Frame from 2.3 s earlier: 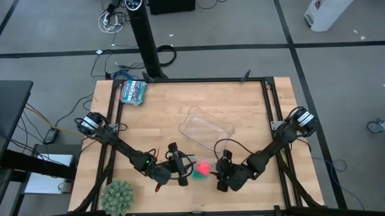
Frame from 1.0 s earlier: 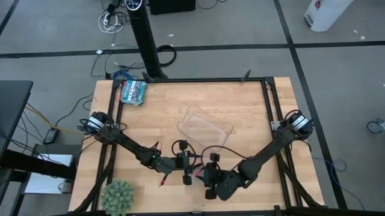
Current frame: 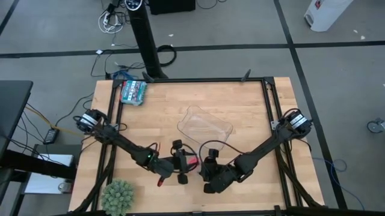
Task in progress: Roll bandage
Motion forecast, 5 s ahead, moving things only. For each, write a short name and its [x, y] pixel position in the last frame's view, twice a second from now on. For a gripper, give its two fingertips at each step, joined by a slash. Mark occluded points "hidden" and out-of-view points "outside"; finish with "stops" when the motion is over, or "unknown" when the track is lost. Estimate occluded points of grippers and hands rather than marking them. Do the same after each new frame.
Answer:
clear bag with pink and teal bandage rolls: [194, 163] [191, 163] [192, 161] [193, 158] [191, 156] [190, 153] [174, 152] stops
robot's left gripper: [197, 155]/[198, 162] [192, 144]/[196, 154] [190, 151]/[194, 162] [188, 161]/[191, 173] [189, 157]/[193, 167] [190, 161]/[193, 172] [185, 165]/[188, 173] [177, 169]/[179, 174] [162, 170]/[164, 173] [154, 172]/[157, 175] [157, 167]/[161, 170]
robot's right gripper: [197, 171]/[198, 164] [195, 169]/[196, 163] [195, 167]/[196, 161] [194, 165]/[195, 158] [193, 164]/[194, 158] [194, 163]/[195, 157] [194, 163]/[195, 157] [190, 158]/[191, 152] [188, 163]/[188, 156] stops

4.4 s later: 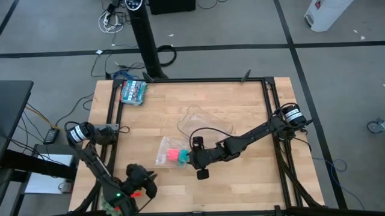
clear bag with pink and teal bandage rolls: [173, 152] [173, 152] [173, 152] [174, 152] [175, 151] [176, 151] [176, 151] [178, 153] [182, 157] [185, 159] [186, 158]
robot's left gripper: [154, 172]/[157, 174] [157, 168]/[160, 170] [157, 165]/[162, 168] [157, 160]/[163, 163] [158, 154]/[163, 157] [158, 151]/[164, 154] [159, 153]/[163, 155] [163, 154]/[163, 154] [167, 155]/[168, 155] [178, 156]/[178, 157] [179, 156]/[179, 156]

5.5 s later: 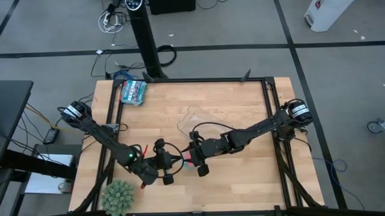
clear bag with pink and teal bandage rolls: [188, 160] [187, 160] [184, 157] [182, 155] [183, 155] [183, 157] [194, 154] [196, 150] [202, 140] [203, 129] [211, 121]
robot's left gripper: [182, 157]/[182, 158] [182, 154]/[183, 155] [181, 150]/[181, 151] [180, 150]/[180, 150] [180, 151]/[180, 151] [180, 152]/[181, 152] [183, 150]/[183, 151] [189, 144]/[189, 145] [198, 125]/[198, 125] [199, 110]/[200, 110] [203, 113]/[203, 113]
robot's right gripper: [183, 160]/[181, 153] [182, 157]/[181, 156] [188, 155]/[188, 155] [197, 154]/[197, 154] [201, 154]/[201, 154] [199, 157]/[198, 154] [200, 155]/[199, 148] [214, 152]/[215, 145] [219, 153]/[220, 147] [218, 150]/[220, 144] [218, 148]/[220, 141]

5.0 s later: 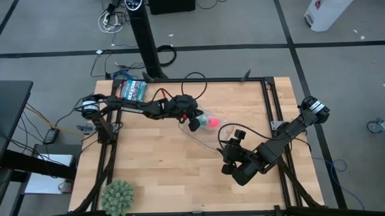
clear bag with pink and teal bandage rolls: [211, 121] [212, 126] [210, 129] [210, 128] [208, 134] stops
robot's left gripper: [203, 113]/[203, 113] [203, 117]/[203, 117] [201, 122]/[201, 122] [204, 117]/[204, 118] [205, 122]/[205, 122] [208, 110]/[209, 117] [218, 118]/[217, 127] [205, 145]/[204, 153] [183, 133]/[183, 138] [178, 130]/[179, 135] [179, 129]/[180, 134]
robot's right gripper: [218, 148]/[220, 141] [221, 146]/[223, 139] [221, 145]/[223, 139] [220, 145]/[223, 139] [221, 145]/[223, 138] [221, 144]/[224, 138] [224, 144]/[227, 138] [231, 144]/[233, 137] [212, 133]/[214, 127] [208, 128]/[208, 122] [205, 128]/[206, 122]

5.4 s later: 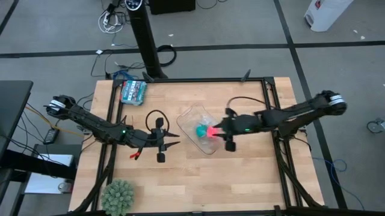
robot's left gripper: [180, 137]/[180, 142] [171, 148]/[170, 152] [165, 143]/[164, 146] [165, 144]/[164, 147] [164, 143]/[163, 146] [160, 140]/[160, 143] [148, 130]/[147, 133] [143, 127]/[142, 130] [146, 131]/[145, 134] stops
robot's right gripper: [212, 135]/[212, 129] [231, 139]/[230, 133] [232, 140]/[232, 135] [232, 140]/[232, 135] [237, 143]/[237, 138] [236, 142]/[236, 137] [236, 140]/[236, 135] [243, 133]/[241, 128] stops

